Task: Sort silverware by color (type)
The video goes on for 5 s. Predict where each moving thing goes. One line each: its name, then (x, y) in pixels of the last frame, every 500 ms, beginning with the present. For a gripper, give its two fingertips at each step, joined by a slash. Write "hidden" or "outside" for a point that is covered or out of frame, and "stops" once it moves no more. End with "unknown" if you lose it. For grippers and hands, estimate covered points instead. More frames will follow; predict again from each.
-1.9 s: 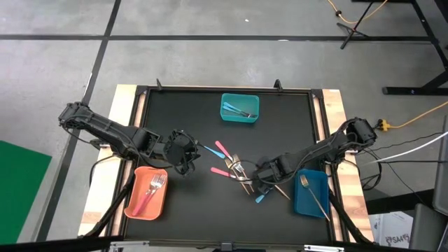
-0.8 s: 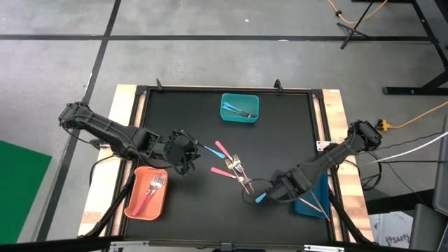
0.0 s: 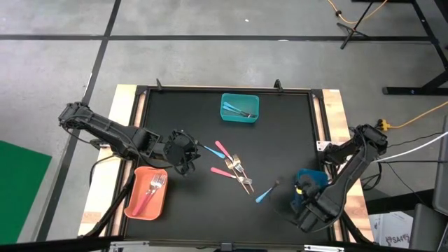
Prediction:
left gripper: (190, 167)/(196, 151) (190, 167)/(196, 151) (190, 167)/(196, 151) (190, 167)/(196, 151) (190, 167)/(196, 151) (190, 167)/(196, 151) (190, 167)/(196, 151) (191, 166)/(196, 151) (193, 163)/(197, 148) (195, 156)/(199, 141) (199, 150)/(202, 134)
right gripper: (306, 195)/(309, 193) (307, 194)/(309, 192) (307, 194)/(309, 192) (307, 194)/(309, 192) (307, 194)/(309, 192) (304, 195)/(311, 190) (303, 196)/(312, 189) (303, 196)/(312, 189) (303, 192)/(312, 184) (298, 186)/(307, 178) (291, 179)/(299, 170)

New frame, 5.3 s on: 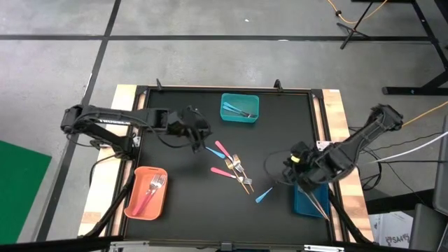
blue-handled fork: (209, 148) (209, 148) (209, 148) (209, 148) (207, 148) (206, 148) (204, 146) (203, 143) stops
left gripper: (203, 146)/(205, 130) (208, 152)/(210, 136) (209, 156)/(212, 141) (208, 156)/(212, 143) (208, 153)/(210, 143) (207, 150)/(209, 143) (206, 146)/(204, 143) (205, 142)/(202, 142) (204, 140)/(201, 140) stops
right gripper: (286, 174)/(293, 164) (280, 167)/(285, 156) stops

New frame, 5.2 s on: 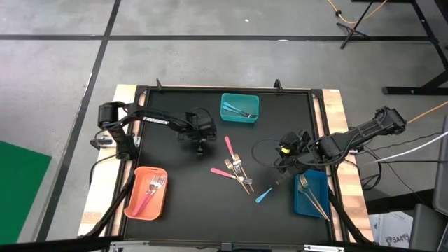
blue-handled fork: (202, 140) (202, 140) (202, 140) (202, 140) (202, 140) (202, 140) hidden hidden hidden hidden (218, 130)
left gripper: (206, 139)/(197, 138) (206, 139)/(197, 133) (201, 143)/(203, 132) (196, 142)/(207, 134) (195, 142)/(208, 137) (197, 143)/(207, 139) (200, 143)/(205, 141) (202, 143)/(204, 142) (202, 143)/(204, 142) (202, 143)/(205, 142) (212, 135)/(215, 133)

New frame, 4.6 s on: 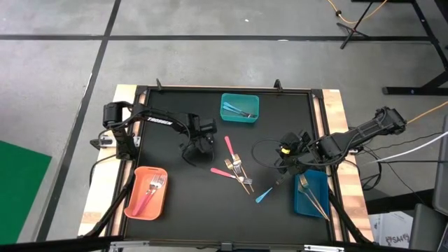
blue-handled fork: hidden (218, 130) (224, 124) (230, 115) (237, 107) stops
left gripper: (202, 143)/(205, 141) (215, 133)/(217, 131) (223, 125)/(225, 123) (230, 117)/(231, 115) (237, 109)/(238, 106) (237, 109)/(238, 106) (237, 109)/(238, 106) (236, 110)/(239, 105) (235, 112)/(239, 104) (235, 112)/(239, 104) (240, 117)/(244, 108)

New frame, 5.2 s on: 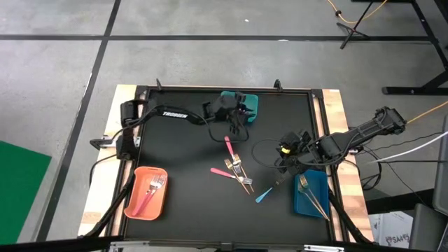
blue-handled fork: (267, 192) (267, 192) (267, 192) (267, 192) (267, 192) (267, 192) (267, 191) (266, 189) (265, 186) (263, 185) (252, 168)
left gripper: (242, 119)/(246, 109) (235, 127)/(237, 116) (215, 138)/(216, 127) (205, 148)/(206, 136) (206, 153)/(208, 141) (208, 157)/(209, 146) stops
right gripper: (279, 165)/(282, 153) (277, 167)/(281, 154) (274, 173)/(276, 159) (271, 182)/(269, 168) (269, 189)/(265, 176) (267, 197)/(261, 183) (265, 195)/(260, 185) (264, 194)/(260, 186) (260, 189)/(259, 185) (259, 187)/(258, 184) (250, 171)/(249, 167)

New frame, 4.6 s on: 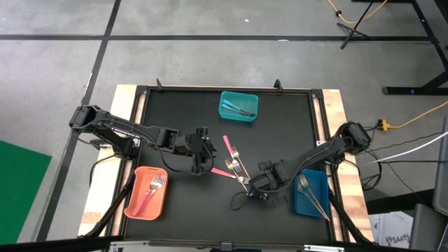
blue-handled fork: (262, 185) (249, 164) (236, 129) (230, 102) (233, 98) (236, 102) (237, 105) stops
right gripper: (258, 187)/(258, 183) (247, 166)/(247, 163) (237, 131)/(237, 128) (232, 105)/(233, 102) (233, 100)/(235, 98) (235, 104)/(237, 101) (235, 107)/(238, 102) (234, 109)/(239, 100) (235, 108)/(240, 100) (238, 104)/(243, 96) (237, 122)/(239, 112)

